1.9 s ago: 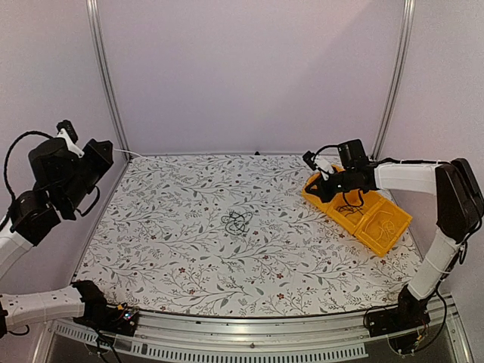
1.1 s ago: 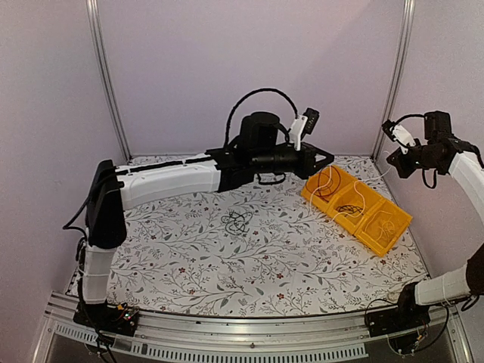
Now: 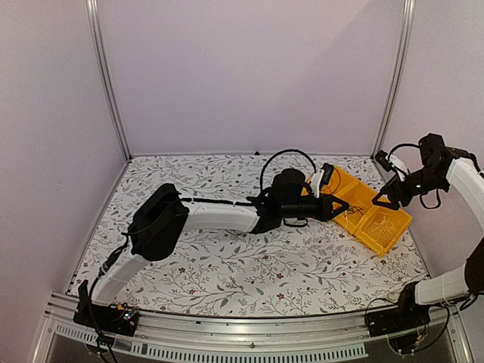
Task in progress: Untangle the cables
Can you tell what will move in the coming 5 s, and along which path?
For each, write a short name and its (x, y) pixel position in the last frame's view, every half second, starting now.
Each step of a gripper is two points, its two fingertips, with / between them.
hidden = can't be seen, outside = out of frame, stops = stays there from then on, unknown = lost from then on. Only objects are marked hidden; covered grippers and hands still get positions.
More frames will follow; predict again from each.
white cable: (366, 225) (365, 225) (365, 225) (374, 224) (378, 226) stops
robot's left gripper: (347, 205)/(347, 205) (344, 203)/(344, 203) (344, 195)/(345, 195) (288, 193)/(295, 192) (258, 194)/(267, 195) (249, 195)/(258, 196) (241, 196)/(250, 196) (224, 203)/(231, 202) (227, 216)/(232, 215) (233, 223)/(243, 223) (231, 232)/(241, 232)
robot's right gripper: (373, 202)/(381, 192) (347, 216)/(353, 207) (345, 213)/(345, 213) (381, 197)/(381, 197) (389, 208)/(389, 208) (387, 223)/(387, 223) (391, 215)/(397, 207) (381, 179)/(388, 170) (321, 193)/(324, 183) (308, 192)/(311, 184) (307, 194)/(311, 186)

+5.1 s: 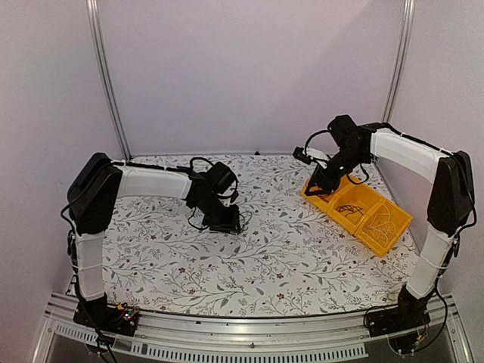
white cable: (236, 223) (238, 223) (234, 213) (234, 224) (226, 220) (228, 221) (228, 222) (236, 177) (247, 111) (319, 89) (345, 133)
black cable: (237, 222) (242, 222) (235, 217) (239, 241) (227, 237) (228, 237) (228, 237) (231, 236) (237, 235) stops
robot's left gripper: (230, 232)/(240, 232) (236, 231)/(236, 231) (229, 198)/(230, 198) (225, 188)/(226, 188) (220, 185)/(221, 185) (223, 188)/(223, 188) (225, 189)/(226, 189) (236, 201)/(242, 202) (242, 226)/(243, 226) (236, 223)/(240, 223) (236, 196)/(242, 196)
robot's right gripper: (307, 194)/(310, 185) (304, 195)/(308, 187) (258, 202)/(258, 185) (227, 196)/(228, 194) (231, 194)/(232, 187) (234, 195)/(234, 181) (236, 193)/(236, 189) (236, 170)/(236, 170) (253, 81)/(253, 80) (320, 37)/(320, 37) (349, 114)/(349, 114)

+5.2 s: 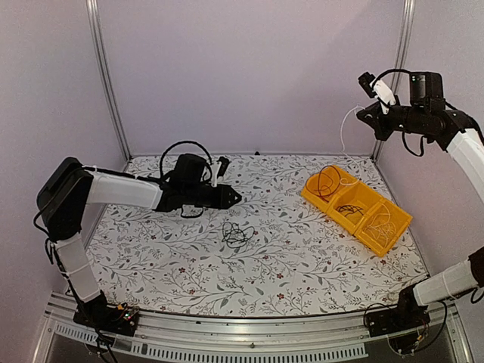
white cable: (349, 150) (369, 159) (399, 182) (392, 210) (385, 224) stops
black cable: (237, 234) (237, 234) (237, 234) (237, 234) (237, 234) (237, 234) (237, 234) (237, 234) (237, 231) (238, 209) (239, 204)
robot's left gripper: (234, 198)/(240, 198) (237, 191)/(243, 191) (236, 196)/(242, 196) (235, 197)/(241, 198) (233, 200)/(239, 200) (228, 206)/(234, 206) (221, 202)/(228, 202) (216, 223)/(223, 224) (225, 228)/(225, 228) (226, 197)/(226, 197) (229, 199)/(230, 199)
robot's right gripper: (358, 115)/(359, 115) (392, 134)/(392, 133) (406, 152)/(406, 152) (397, 193)/(397, 193) (398, 215)/(398, 215) (393, 224)/(394, 223) (394, 206)/(401, 198) (353, 170)/(366, 152) (303, 191)/(309, 175) (260, 216)/(264, 209) (254, 204)/(254, 203)

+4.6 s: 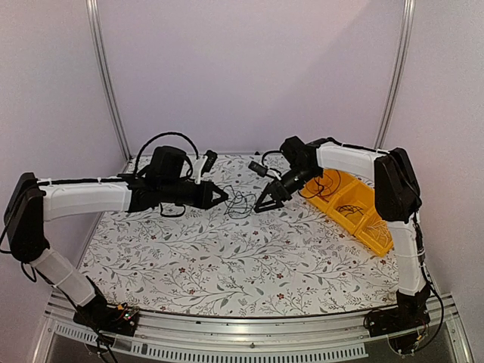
black cable: (239, 203) (239, 205) (240, 194) (266, 179) (297, 195) (294, 209) (286, 220) (264, 222) (262, 228) (262, 228) (268, 224)
robot's left gripper: (227, 197)/(228, 197) (228, 199)/(229, 199) (217, 200)/(217, 200) (191, 212)/(196, 212) (185, 213)/(190, 212) (199, 204)/(205, 203) (228, 200)/(234, 200) (246, 214)/(251, 215) (251, 236)/(258, 237) (249, 249)/(255, 250) (255, 251)/(256, 251)
robot's right gripper: (257, 210)/(258, 206) (254, 204)/(254, 204) (267, 185)/(267, 185) (290, 155)/(290, 155) (303, 143)/(303, 143) (297, 164)/(297, 164) (294, 200)/(294, 200) (277, 196)/(277, 196) stops

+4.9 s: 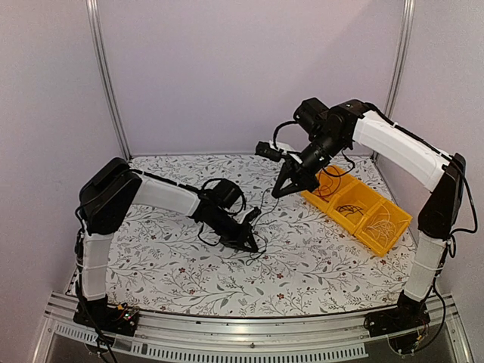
black cable: (262, 228) (312, 194) (346, 186) (346, 172) (353, 160) (364, 159) (382, 148) (394, 148) (390, 145) (374, 162) (365, 181)
robot's left gripper: (256, 251)/(257, 251) (195, 237)/(195, 236) (185, 234)/(186, 234) (188, 230)/(189, 229) (194, 221)/(196, 221) (196, 219)/(198, 219) stops
robot's right gripper: (275, 196)/(275, 196) (319, 186)/(319, 185) (364, 153)/(364, 153) (366, 126)/(366, 126) (382, 104)/(382, 104) (396, 112)/(396, 112) (407, 103)/(407, 103) (409, 110)/(409, 109) (404, 107)/(404, 107) (398, 113)/(398, 113) (384, 145)/(384, 145)

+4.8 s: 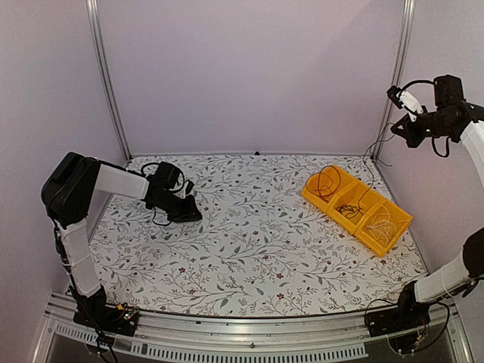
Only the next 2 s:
black cable: (367, 176) (362, 189) (358, 203) (357, 210) (361, 208)
robot's left gripper: (199, 219)/(201, 218) (199, 219)/(201, 218) (199, 219)/(201, 219) (195, 222)/(198, 221) (189, 205)/(193, 204)
robot's right gripper: (392, 130)/(392, 129) (373, 171)/(373, 171) (364, 196)/(364, 196) (358, 204)/(362, 203) (370, 163)/(386, 151)

